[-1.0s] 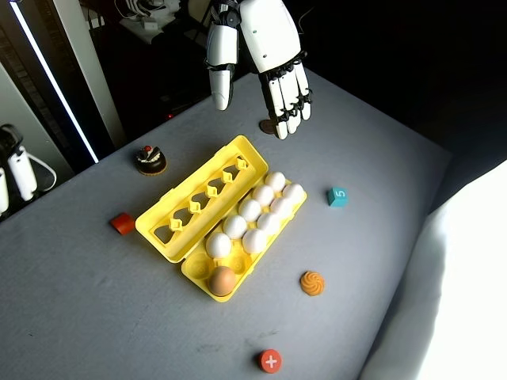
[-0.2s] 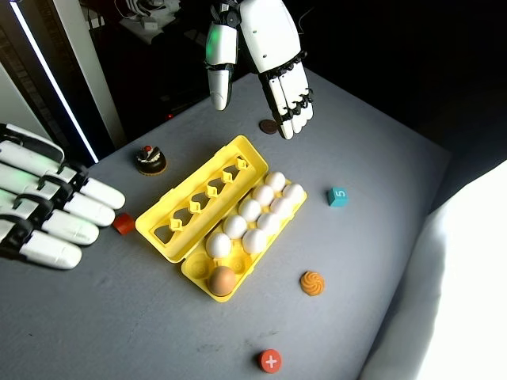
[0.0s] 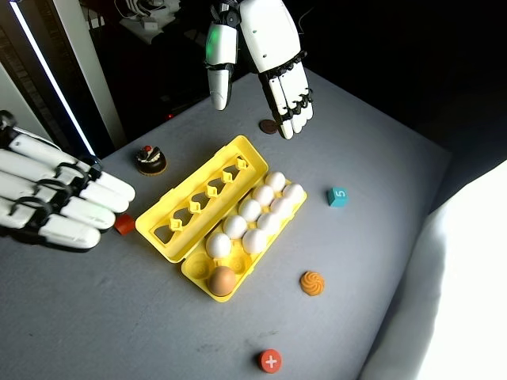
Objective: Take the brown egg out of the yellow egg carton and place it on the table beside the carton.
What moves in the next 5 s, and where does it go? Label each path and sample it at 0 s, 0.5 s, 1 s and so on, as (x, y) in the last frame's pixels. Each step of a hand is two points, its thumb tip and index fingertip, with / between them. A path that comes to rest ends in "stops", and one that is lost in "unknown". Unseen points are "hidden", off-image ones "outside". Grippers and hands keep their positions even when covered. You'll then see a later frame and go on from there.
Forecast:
left white robot hand: (71, 180)/(132, 193) (109, 249)/(170, 282) (189, 287)/(249, 317) (231, 287)/(292, 310) (234, 277)/(295, 295) (239, 283)/(299, 300) (238, 279)/(303, 291) (236, 282)/(311, 299) (237, 292)/(305, 318) (237, 303)/(299, 337) (237, 309)/(294, 348)

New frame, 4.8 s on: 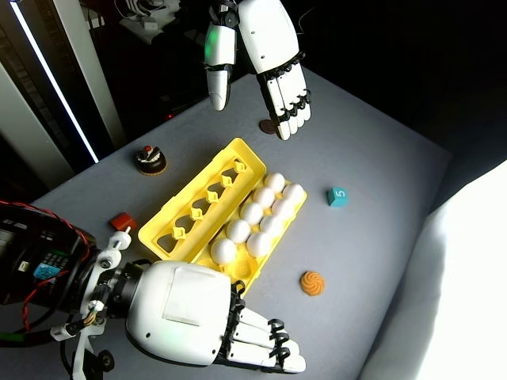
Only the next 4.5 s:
left white robot hand: (238, 309)/(295, 348) (236, 309)/(292, 347) (235, 315)/(288, 352) (237, 319)/(289, 358) (238, 325)/(288, 365) (232, 338)/(273, 371) (225, 350)/(258, 376) (169, 342)/(202, 364) (99, 329)/(136, 346) (30, 315)/(69, 329)

